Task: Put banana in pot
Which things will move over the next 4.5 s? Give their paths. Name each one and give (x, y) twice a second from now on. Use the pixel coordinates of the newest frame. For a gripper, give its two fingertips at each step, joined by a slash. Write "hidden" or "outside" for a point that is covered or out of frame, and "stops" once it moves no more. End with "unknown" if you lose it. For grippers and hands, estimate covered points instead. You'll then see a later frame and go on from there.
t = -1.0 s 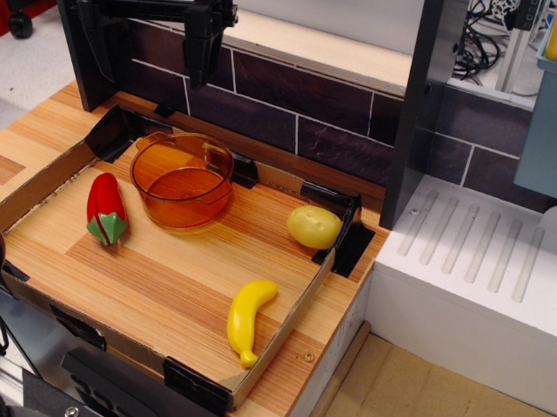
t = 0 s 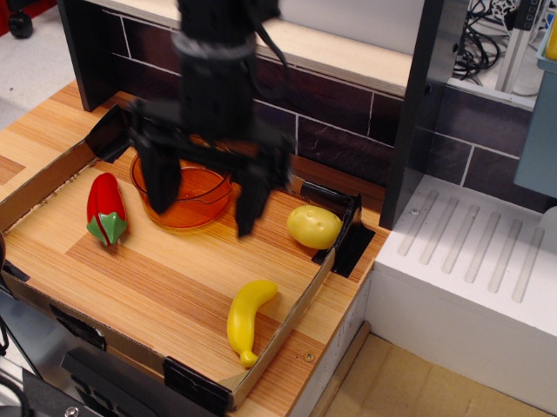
yellow toy banana: (245, 318) (245, 318) (245, 318) (244, 319) (237, 323) (221, 249) (185, 136) (175, 147) (164, 188) (164, 188)
black robot gripper: (160, 212)/(244, 235) (190, 267)/(266, 288) (201, 295)/(274, 315) (204, 312)/(269, 332) (217, 323)/(254, 334) (199, 251)/(241, 256) (163, 146)/(205, 141) (153, 152)/(196, 145) (138, 158)/(205, 150) (150, 118)/(228, 112)

